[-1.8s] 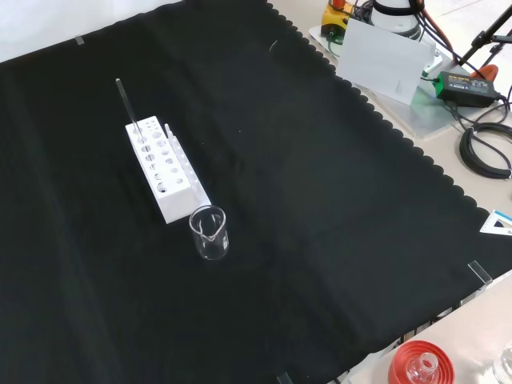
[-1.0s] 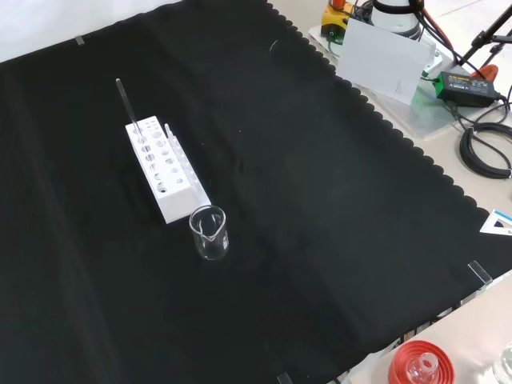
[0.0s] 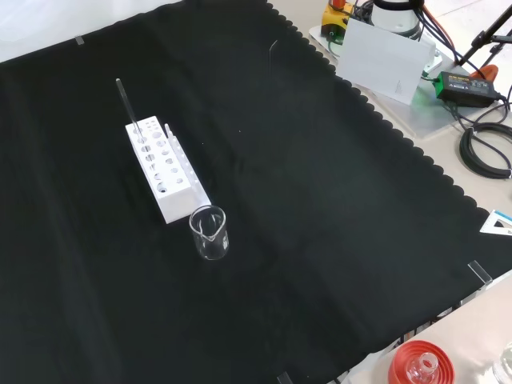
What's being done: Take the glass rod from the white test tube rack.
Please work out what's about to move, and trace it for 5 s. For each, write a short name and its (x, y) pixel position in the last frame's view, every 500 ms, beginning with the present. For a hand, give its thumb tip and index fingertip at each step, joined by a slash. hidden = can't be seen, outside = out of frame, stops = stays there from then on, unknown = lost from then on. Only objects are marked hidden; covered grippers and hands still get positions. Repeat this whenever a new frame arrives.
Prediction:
five-fingered robot hand: outside outside outside outside outside outside outside outside (146, 15)/(76, 3) (141, 23)/(74, 12) (137, 36)/(74, 26)

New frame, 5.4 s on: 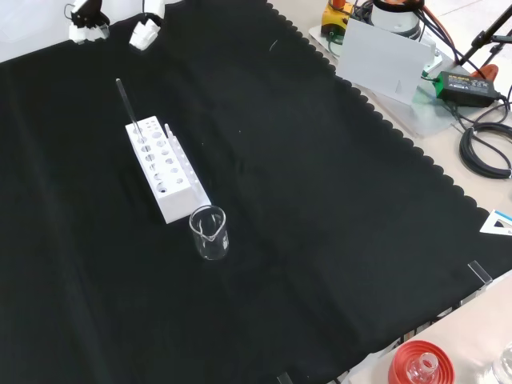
five-fingered robot hand: (137, 46)/(77, 39) (139, 56)/(80, 51) (141, 68)/(84, 63) (145, 82)/(89, 78) (150, 96)/(96, 93) (150, 100)/(102, 98) (150, 103)/(107, 103) (146, 104)/(110, 106) (142, 103)/(113, 106) (141, 104)/(117, 106) (140, 104)/(122, 106)

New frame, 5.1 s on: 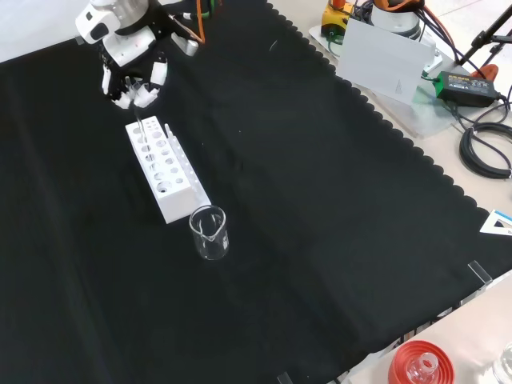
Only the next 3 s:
glass rod: (141, 124) (142, 123) (142, 118) (143, 110) (144, 100) (147, 92) (150, 86)
five-fingered robot hand: (139, 104)/(123, 106) (144, 106)/(132, 106) (146, 98)/(133, 99) (148, 88)/(134, 89) (149, 75)/(135, 77) (151, 64)/(137, 66) (155, 55)/(140, 56)

